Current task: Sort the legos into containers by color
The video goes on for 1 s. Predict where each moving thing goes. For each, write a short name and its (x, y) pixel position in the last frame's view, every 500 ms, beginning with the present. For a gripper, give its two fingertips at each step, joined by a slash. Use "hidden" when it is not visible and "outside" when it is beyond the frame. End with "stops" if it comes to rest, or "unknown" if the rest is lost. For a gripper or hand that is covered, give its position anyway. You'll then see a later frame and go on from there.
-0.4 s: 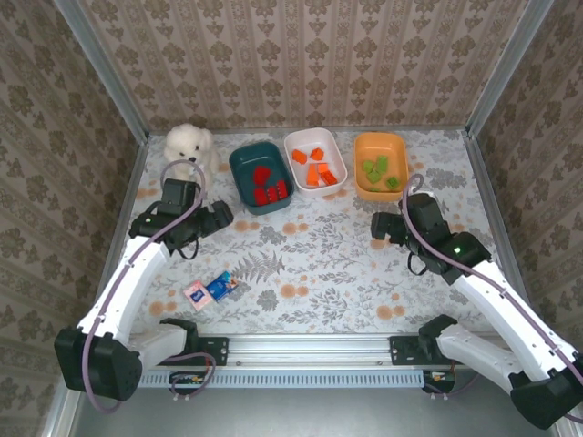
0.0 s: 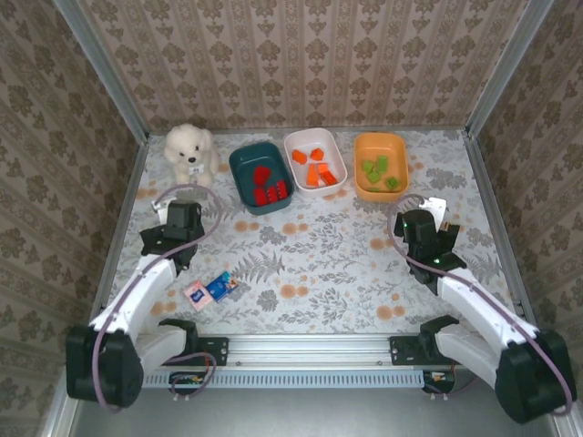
robot's left gripper: (152, 233)/(185, 222) (171, 214)/(203, 213) (171, 217)/(203, 214)
robot's right gripper: (410, 215)/(445, 224) (398, 202)/(431, 205) (398, 201)/(430, 205)

